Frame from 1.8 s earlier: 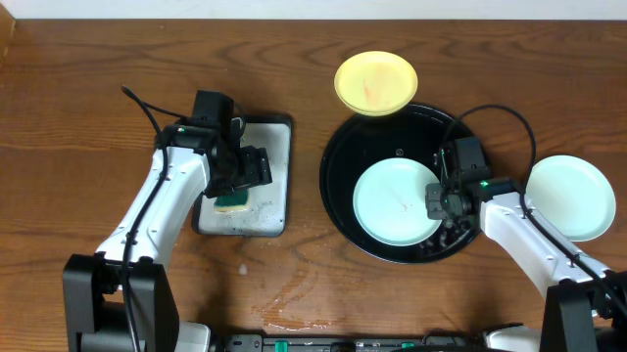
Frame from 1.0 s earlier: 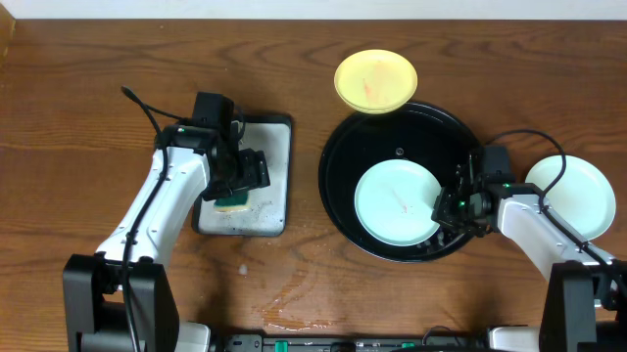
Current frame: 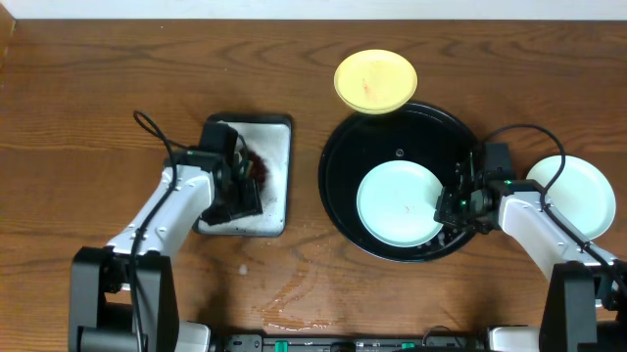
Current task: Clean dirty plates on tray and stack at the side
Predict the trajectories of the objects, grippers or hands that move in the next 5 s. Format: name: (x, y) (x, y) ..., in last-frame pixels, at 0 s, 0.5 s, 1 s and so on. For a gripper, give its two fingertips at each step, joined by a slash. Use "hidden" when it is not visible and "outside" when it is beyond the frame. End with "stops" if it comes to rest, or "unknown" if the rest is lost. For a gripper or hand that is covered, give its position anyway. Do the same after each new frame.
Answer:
pale green plate: (401, 203) (401, 204) (402, 205) (402, 206) (402, 207) (404, 208) (402, 207) (392, 202) (393, 203) (390, 204) (385, 204)
green and yellow sponge: hidden hidden (243, 192) (305, 184) (383, 198) (401, 211) (408, 219) (365, 205) (387, 210) (401, 215) (398, 212)
robot's left gripper: (232, 215)/(258, 209) (223, 189)/(247, 185) (232, 195)/(235, 194) (315, 171)/(318, 171) (389, 205)/(391, 205) (413, 218)/(415, 218) (417, 228)/(419, 229) (358, 200)/(361, 200) (399, 203)/(401, 203) (406, 217)/(409, 217) (352, 194)/(355, 194)
robot's right gripper: (442, 215)/(442, 215) (442, 215)/(442, 215) (443, 217)/(443, 217) (443, 218)/(443, 218) (443, 219)/(443, 219) (445, 219)/(445, 219) (445, 220)/(445, 220) (432, 216)/(432, 216) (432, 207)/(432, 207) (434, 208)/(434, 208) (425, 209)/(425, 209)

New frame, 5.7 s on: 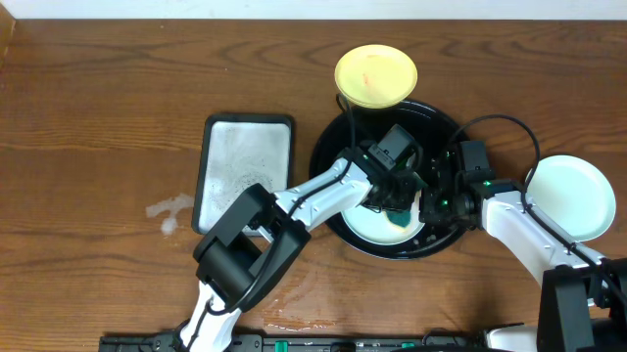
pale green plate: (382, 202) (379, 204) (388, 209) (409, 206) (417, 187) (440, 198) (442, 198) (435, 196) (418, 187) (411, 172) (411, 162)
green and yellow sponge: (405, 207) (359, 200) (321, 183) (238, 195) stops
robot's left gripper: (404, 204)/(406, 204) (345, 192)/(347, 192) (323, 166)/(328, 166) (230, 171)/(243, 168) (216, 178)/(249, 171) stops
robot's right gripper: (426, 210)/(426, 210) (422, 211)/(422, 211) (432, 212)/(432, 212) (453, 198)/(453, 198) (453, 169)/(453, 169) (446, 171)/(446, 171) (488, 173)/(502, 177) (477, 200)/(479, 201) (467, 182)/(467, 182) (450, 172)/(450, 172) (426, 160)/(426, 160)

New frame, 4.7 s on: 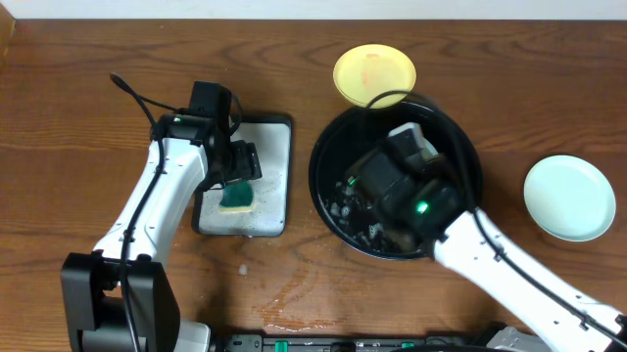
pale green plate: (411, 166) (410, 159) (410, 162) (419, 179) (428, 191) (429, 191) (427, 190) (419, 184) (400, 164) (387, 160) (384, 163)
robot's right gripper: (436, 162)/(436, 162) (429, 154)/(429, 154) (422, 153)/(422, 153) (435, 156)/(435, 156) (439, 173)/(456, 173) (457, 178)/(475, 179) (464, 188)/(464, 188) (460, 172)/(460, 172) (443, 149)/(443, 149) (409, 157)/(409, 157) (408, 159)/(408, 159)

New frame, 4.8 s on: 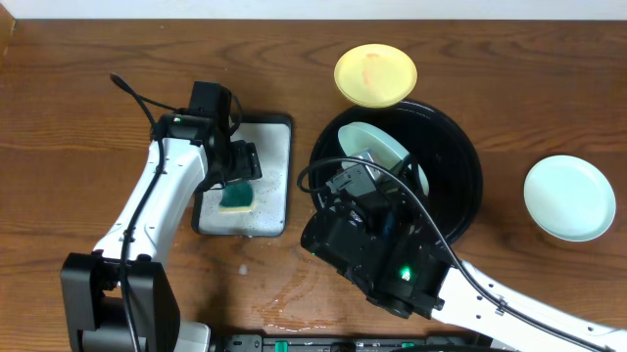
pale green plate: (383, 163) (385, 163) (384, 163) (386, 159) (412, 158) (466, 154) (529, 174) (568, 195) (572, 197) stops
robot's right gripper: (407, 159)/(407, 159) (409, 158)/(409, 158) (408, 156)/(408, 156) (408, 149)/(408, 149) (409, 153)/(409, 153) (487, 151)/(487, 151) (612, 205)/(612, 205) (592, 134)/(606, 159) (380, 125)/(421, 118) (370, 87)/(401, 107) (372, 94)/(389, 122)

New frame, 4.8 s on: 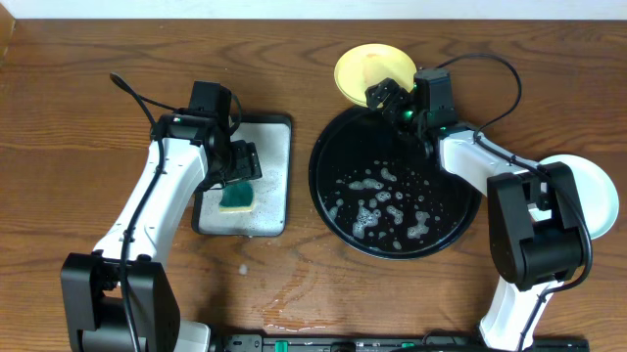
yellow plate: (375, 75) (375, 75) (377, 79) (378, 82) (369, 96) (363, 127) (384, 193) (388, 196) stops
robot's left gripper: (215, 179)/(253, 171) (215, 179)/(253, 171) (215, 179)/(253, 171) (215, 179)/(253, 171) (215, 179)/(253, 171) (215, 179)/(253, 171) (215, 179)/(253, 171) (216, 174)/(254, 165) (219, 192)/(254, 180) (234, 188)/(239, 186) (219, 205)/(249, 196)
robot's right gripper: (368, 89)/(394, 114) (381, 102)/(387, 116) (389, 98)/(396, 113) (391, 103)/(396, 114) (394, 126)/(394, 126) (403, 138)/(403, 138) (425, 181)/(425, 181) (427, 182)/(446, 184) (428, 165)/(448, 166) (419, 174)/(441, 172) (429, 174)/(451, 175)

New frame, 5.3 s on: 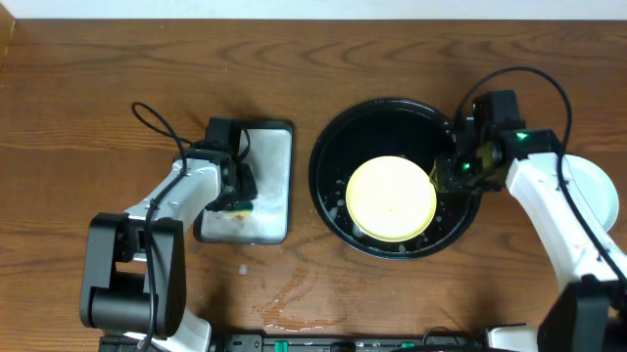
yellow plate: (391, 198) (391, 198) (391, 198) (391, 198) (391, 198) (391, 198) (392, 198) (382, 188) (381, 181) (380, 184) (375, 190)
green and yellow sponge: (236, 202) (234, 205) (236, 207) (238, 206) (240, 209) (265, 187) (286, 196) (295, 190) (316, 172) (350, 167) (369, 180)
robot's left gripper: (227, 199)/(247, 193) (221, 199)/(248, 192) (221, 197)/(249, 190) (234, 191)/(241, 189) (238, 196)/(240, 195) (264, 181)/(266, 181) (287, 191)/(289, 191) (289, 189)/(291, 189) (313, 170)/(315, 170) (355, 147)/(357, 147) (379, 177)/(380, 178)
robot's right gripper: (431, 178)/(450, 179) (431, 177)/(450, 178) (431, 177)/(450, 178) (431, 177)/(451, 178) (438, 175)/(462, 177) (420, 178)/(434, 177) (405, 165)/(412, 160) (415, 173)/(415, 173) (414, 185)/(424, 187) (421, 182)/(421, 182) (412, 182)/(412, 182)

